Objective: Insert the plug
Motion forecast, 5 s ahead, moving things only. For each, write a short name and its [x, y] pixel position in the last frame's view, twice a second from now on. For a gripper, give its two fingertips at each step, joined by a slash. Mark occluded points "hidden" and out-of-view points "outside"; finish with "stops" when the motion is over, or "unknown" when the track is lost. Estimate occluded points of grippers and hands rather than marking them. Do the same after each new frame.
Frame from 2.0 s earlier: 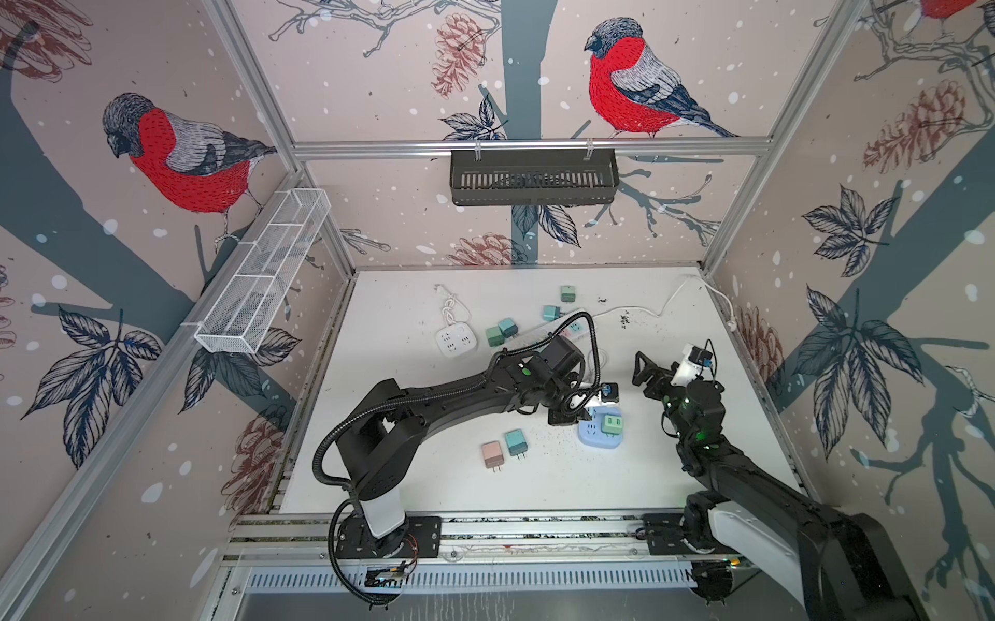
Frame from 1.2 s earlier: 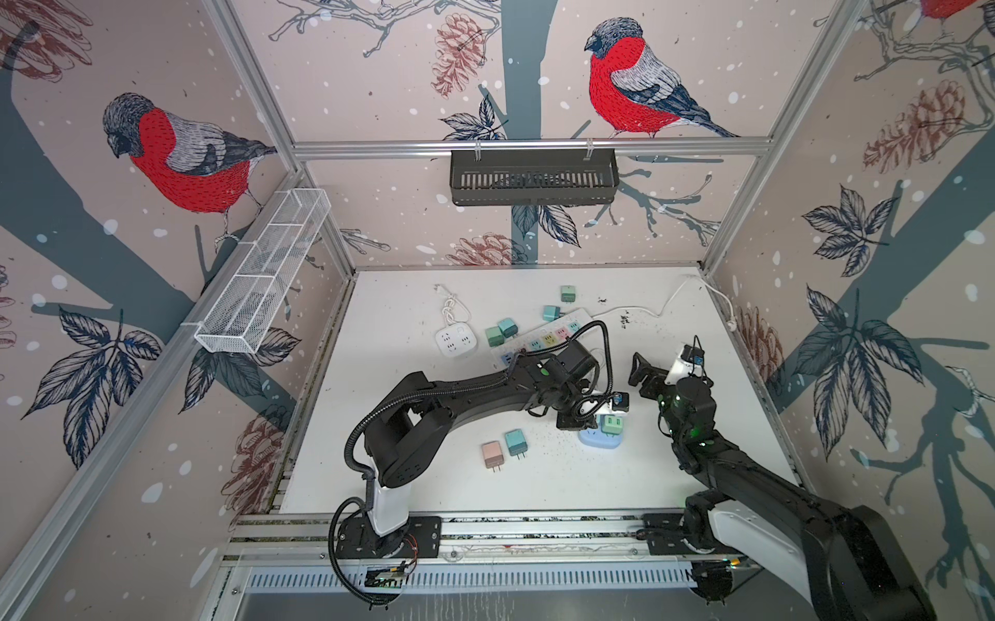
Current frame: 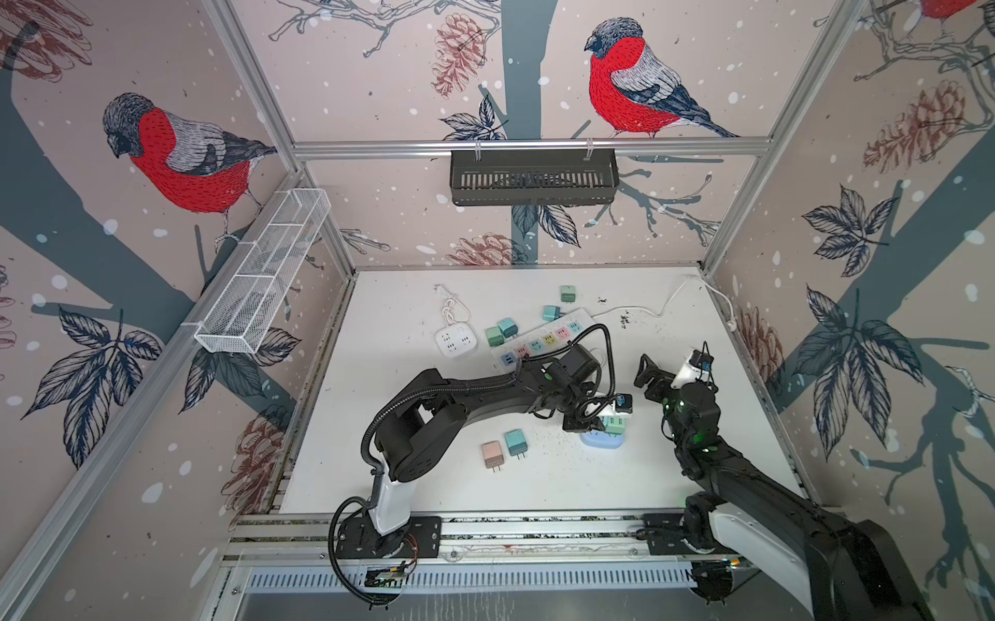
blue square power socket: [603, 425] [605, 425] [604, 423] [609, 419] [614, 415] [614, 415] [614, 415] [615, 415] [624, 413] [646, 412] [651, 413]
green plug: [614, 424] [615, 424] [615, 422] [621, 417] [627, 413] [627, 413] [627, 413] hidden hidden [661, 409] [669, 408]
teal plug: hidden hidden hidden [604, 414] [608, 410] [608, 410] [608, 410] hidden hidden [645, 412] [653, 415]
robot's left gripper: [605, 418]/[604, 430] [604, 417]/[603, 429] [604, 415]/[602, 427] [610, 413]/[608, 424] [612, 405]/[612, 420] [585, 371]/[596, 416] [477, 332]/[519, 348] [426, 335]/[467, 329] [418, 337]/[455, 325] [416, 337]/[453, 322] [402, 329]/[435, 308]
robot's right gripper: [644, 356]/[680, 368] [645, 356]/[681, 369] [645, 357]/[681, 369] [646, 357]/[681, 370] [668, 359]/[701, 379] [668, 353]/[700, 375] [568, 367]/[595, 368] [530, 392]/[558, 392] [563, 393]/[584, 397] [601, 397]/[621, 405] [559, 394]/[583, 398]

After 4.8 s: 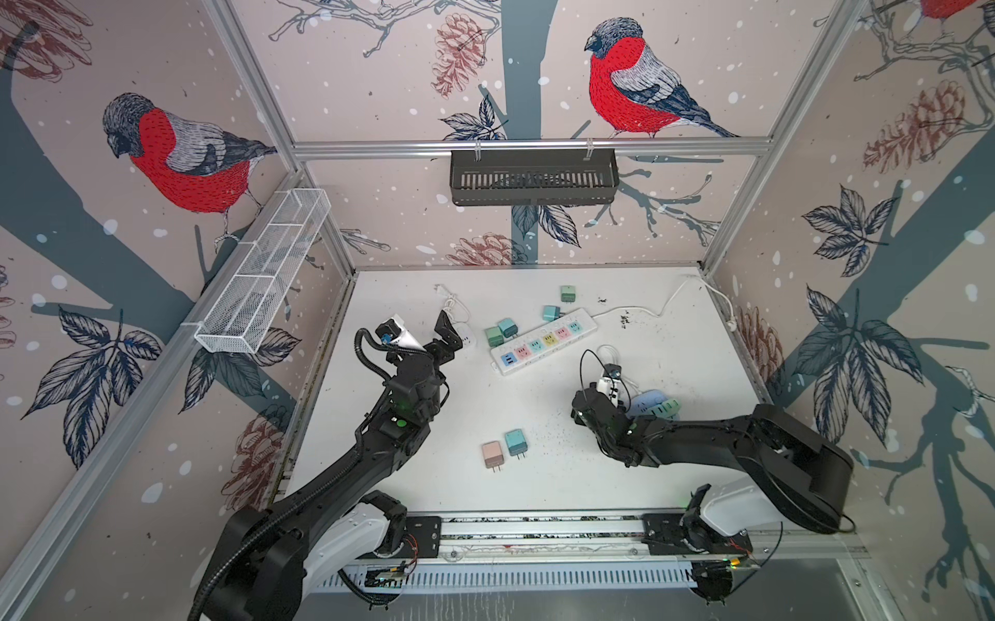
white square power socket: [456, 340] [456, 340] [456, 342] [457, 343] [458, 345] [457, 352] hidden hidden hidden hidden [575, 439]
robot's left gripper: [408, 331]/[443, 313] [417, 320]/[448, 300] [428, 321]/[457, 307] [437, 321]/[455, 313] [442, 320]/[450, 317] [442, 313]/[446, 311] [445, 320]/[450, 317] [493, 352]/[499, 351] [556, 376]/[562, 375] [575, 394]/[581, 393] [568, 391]/[573, 390]
robot's right gripper: [577, 393]/[601, 399] [539, 389]/[562, 390] [536, 384]/[558, 385] [536, 386]/[558, 387] [536, 385]/[557, 386] [538, 389]/[559, 390] [545, 396]/[567, 396] [563, 393]/[588, 393] [608, 392]/[635, 397] [616, 395]/[643, 401] [618, 395]/[645, 401]

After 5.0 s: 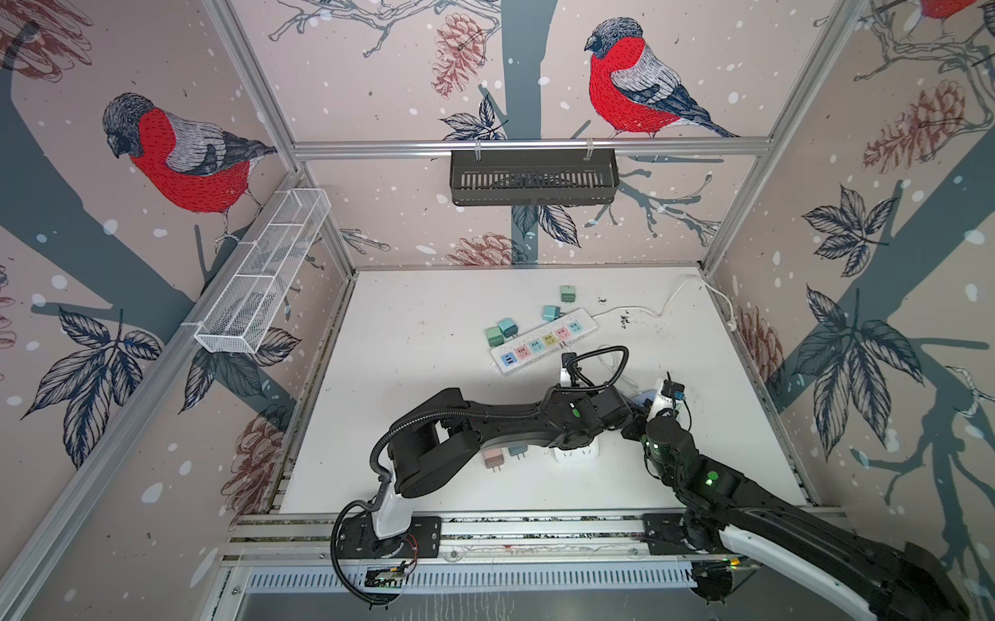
teal plug: [516, 442] [516, 442] [516, 442] [516, 442] [516, 442] [516, 442] [514, 444] [514, 444] [529, 420] [566, 390] [587, 370]
robot's left gripper: [568, 391]/[573, 390] [558, 387]/[583, 387] [521, 345]/[564, 337] [461, 316]/[500, 310] [428, 319]/[470, 312] [420, 322]/[461, 312] [418, 322]/[459, 312] [418, 322]/[459, 312] [432, 323]/[471, 316] [471, 323]/[503, 331] [516, 336]/[543, 358]
robot's right gripper: [618, 395]/[645, 401] [614, 392]/[643, 399] [593, 396]/[622, 397] [550, 413]/[582, 407] [516, 433]/[547, 423] [505, 439]/[532, 428] [502, 447]/[525, 437] [506, 445]/[523, 438] [519, 426]/[536, 419] [562, 388]/[580, 383] [583, 364]/[602, 358]

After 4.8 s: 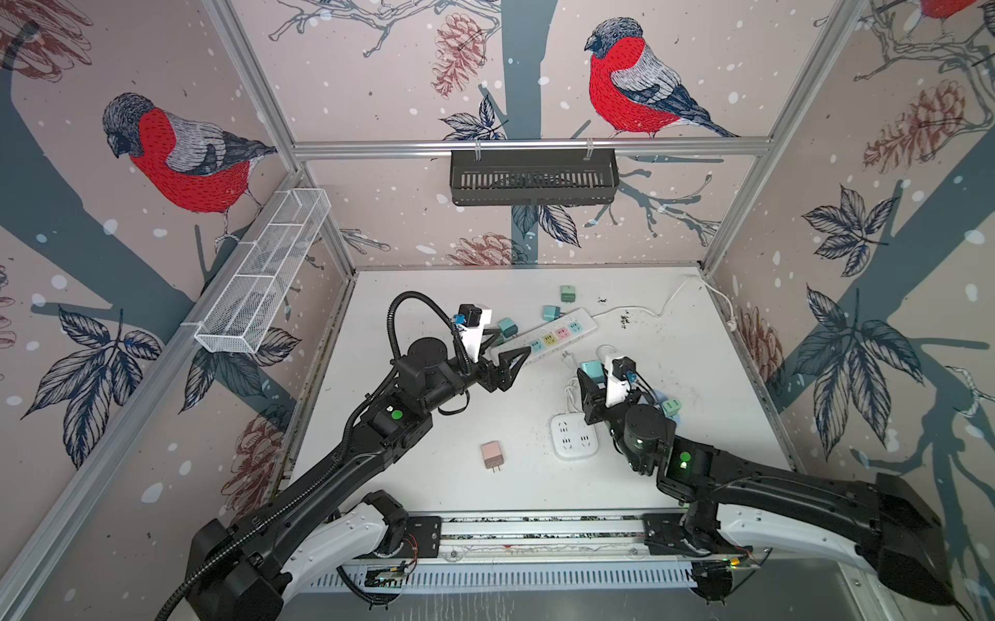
teal plug: [591, 371] [581, 368] [580, 379] [580, 376] [580, 373] [555, 369] [543, 375] [564, 385] hidden hidden hidden
robot's left gripper: [500, 331]/[529, 348] [538, 343]/[561, 371] [555, 350]/[575, 379] [577, 364]/[591, 388] [585, 367]/[592, 378] [557, 362]/[565, 373] [549, 366]/[557, 378] [572, 386]/[578, 397] [582, 406]/[587, 418] [592, 422]/[597, 434] [596, 427]/[601, 438]
robot's right gripper: [579, 370]/[598, 365] [569, 369]/[586, 358] [566, 383]/[582, 367] [566, 382]/[582, 365] [565, 380]/[585, 361] [585, 393]/[626, 364] [638, 365]/[682, 362] [646, 363]/[685, 368] stops

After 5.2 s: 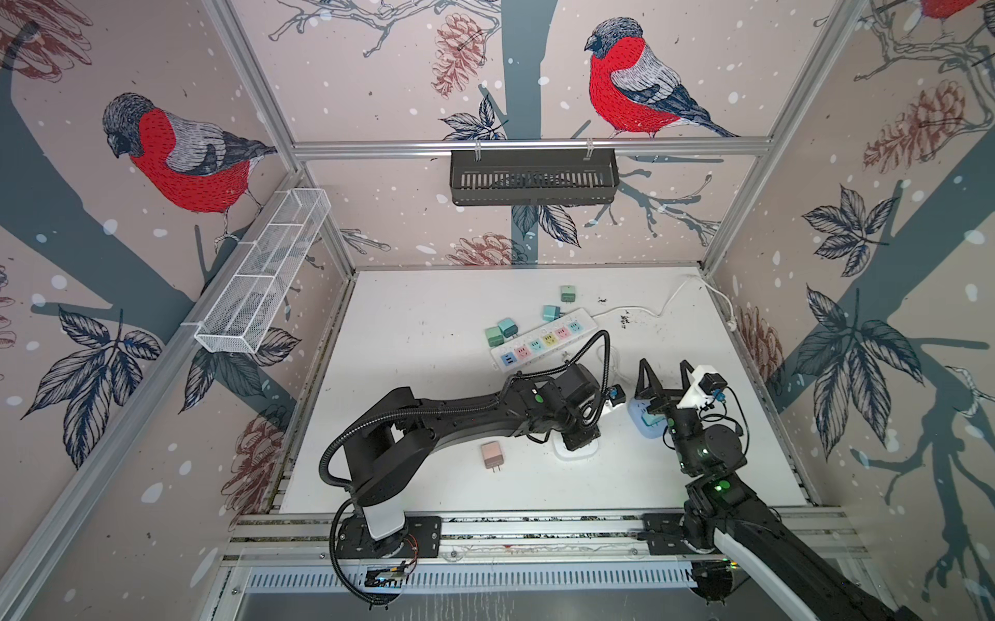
robot's left gripper: [593, 425]/[598, 437] [589, 425]/[594, 436] [592, 426]/[597, 437] [594, 425]/[599, 437] [593, 427]/[597, 439] [588, 423]/[595, 445] [578, 379]/[602, 421] [479, 322]/[527, 329] [437, 331]/[485, 333] [395, 331]/[438, 318] [394, 332]/[434, 316]
robot's right gripper: [643, 360]/[681, 362] [643, 360]/[681, 361] [643, 360]/[681, 361] [642, 360]/[680, 361] [656, 357]/[693, 366] [667, 358]/[701, 374] [664, 362]/[699, 378] [677, 359]/[703, 387] [618, 356]/[650, 368] [532, 381]/[563, 379] [486, 432]/[514, 424]

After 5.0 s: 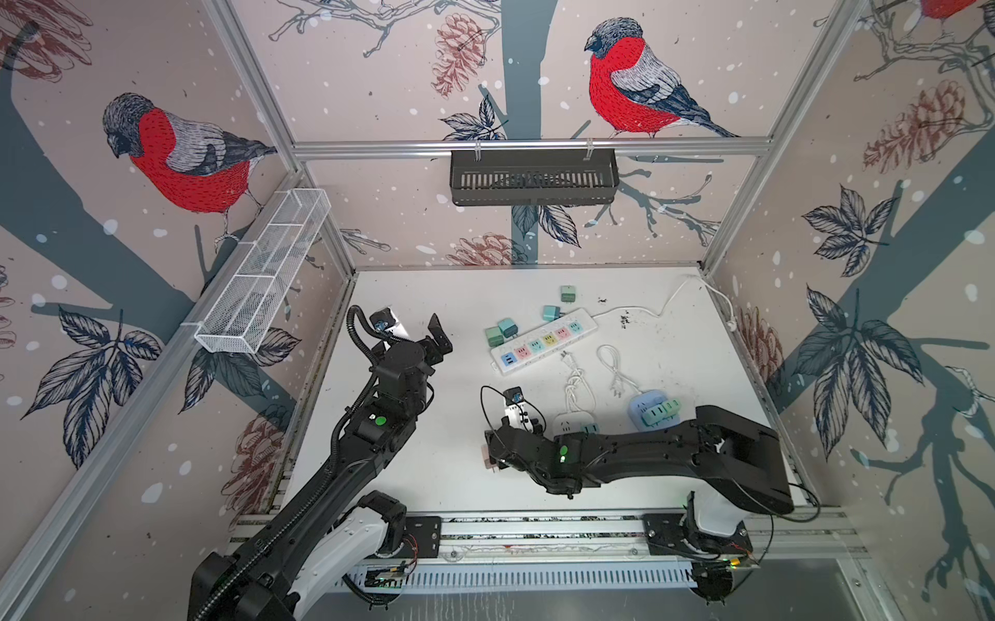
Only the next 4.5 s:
pink plug: [491, 455] hidden hidden hidden hidden [539, 401] [568, 388] [591, 384] [581, 391] [577, 401]
robot's left gripper: [394, 332]/[434, 316] [393, 331]/[434, 315] [396, 325]/[438, 312] [404, 313]/[447, 302] [420, 313]/[461, 307] [430, 318]/[471, 318] [465, 319]/[496, 329] [508, 328]/[534, 350] [527, 339]/[551, 367] [541, 348]/[561, 377]
robot's right gripper: [486, 432]/[514, 424] [473, 450]/[502, 440] [470, 457]/[497, 446] [477, 458]/[494, 451] [488, 455]/[504, 448] [515, 409]/[532, 404] [559, 383]/[577, 379] [587, 377]/[604, 372] [568, 393]/[584, 380] [566, 405]/[581, 388]

